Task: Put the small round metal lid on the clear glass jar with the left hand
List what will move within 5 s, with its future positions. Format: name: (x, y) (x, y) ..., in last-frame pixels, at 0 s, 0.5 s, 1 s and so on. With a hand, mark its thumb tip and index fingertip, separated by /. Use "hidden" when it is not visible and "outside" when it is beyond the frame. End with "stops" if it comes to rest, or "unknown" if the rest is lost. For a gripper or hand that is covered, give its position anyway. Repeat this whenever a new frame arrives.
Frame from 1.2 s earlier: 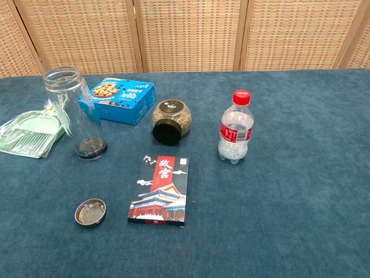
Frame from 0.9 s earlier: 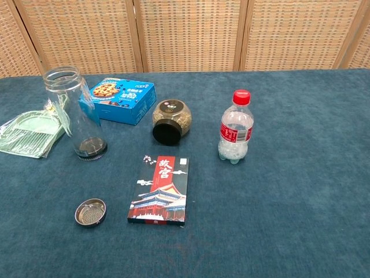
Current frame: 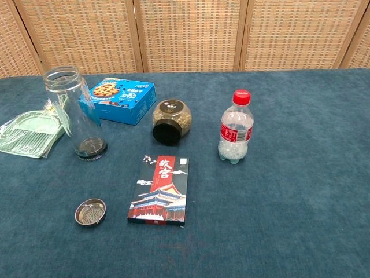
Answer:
left robot hand: outside outside outside (6, 197)/(40, 159) (27, 202)/(55, 171) (52, 202)/(69, 182) (65, 204)/(79, 189) (76, 212)/(87, 198) (81, 213)/(90, 202) (84, 210)/(89, 203) (86, 209)/(87, 204)

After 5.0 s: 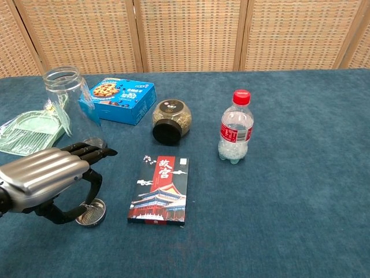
small round metal lid: (91, 213) (87, 206) (84, 191) (72, 141) (55, 80) (43, 51) (45, 50) (53, 62) (59, 74) (63, 81) (63, 81)
left robot hand: (86, 209)/(87, 204) (84, 201)/(84, 197) (82, 185)/(81, 182) (69, 132)/(67, 128) (52, 69)/(49, 64) (42, 38)/(39, 34) (43, 38)/(41, 34) (51, 52)/(49, 48) (55, 60)/(56, 56) (52, 59)/(62, 48) (45, 52)/(64, 28)

